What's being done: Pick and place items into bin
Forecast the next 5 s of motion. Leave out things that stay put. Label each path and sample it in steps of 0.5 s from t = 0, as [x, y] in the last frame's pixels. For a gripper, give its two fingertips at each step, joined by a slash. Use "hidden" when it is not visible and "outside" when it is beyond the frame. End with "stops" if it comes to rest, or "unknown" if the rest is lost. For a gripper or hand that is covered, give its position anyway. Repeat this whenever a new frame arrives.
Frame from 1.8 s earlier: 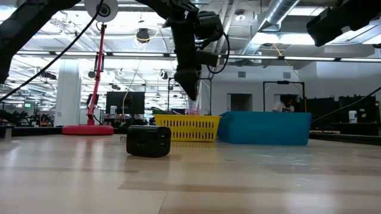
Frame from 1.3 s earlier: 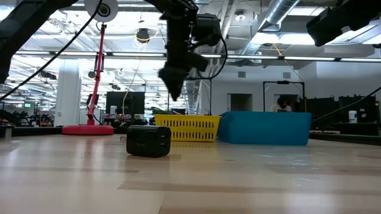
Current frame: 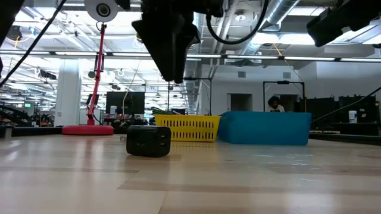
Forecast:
black power adapter: [149, 141] [146, 142] [144, 142] [142, 142] [143, 140] [144, 137] [145, 135] [208, 84] [204, 83] [202, 82] hidden
robot's left gripper: [177, 84]/[168, 82] [168, 91]/[154, 88] [144, 143]/[119, 148] [160, 146]/[137, 151] [156, 146]/[140, 150] [156, 143]/[141, 148] [158, 140]/[143, 144] [217, 86]/[210, 89] [219, 72]/[216, 76] [203, 86]/[202, 88] [202, 87]/[201, 89]

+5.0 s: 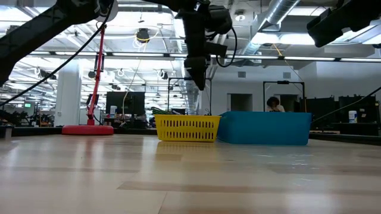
robot's left gripper: [202, 87]/[201, 89] [212, 87]/[214, 86] [240, 25]/[244, 19] outside outside [144, 13]/[144, 5] [131, 40]/[131, 33] [124, 54]/[124, 48] [123, 68]/[123, 63] [115, 96]/[115, 94] [97, 124]/[95, 123]
robot's right gripper: [319, 28]/[310, 33] [319, 28]/[310, 34] [318, 27]/[310, 34] [321, 34]/[314, 40] [320, 34]/[313, 41] outside outside outside outside outside outside/[335, 3]

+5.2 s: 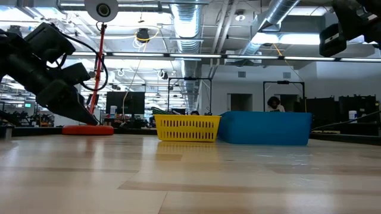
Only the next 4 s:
robot's left gripper: [97, 124]/[95, 123] [106, 100]/[105, 98] [108, 76]/[107, 71] [107, 64]/[106, 59] stops

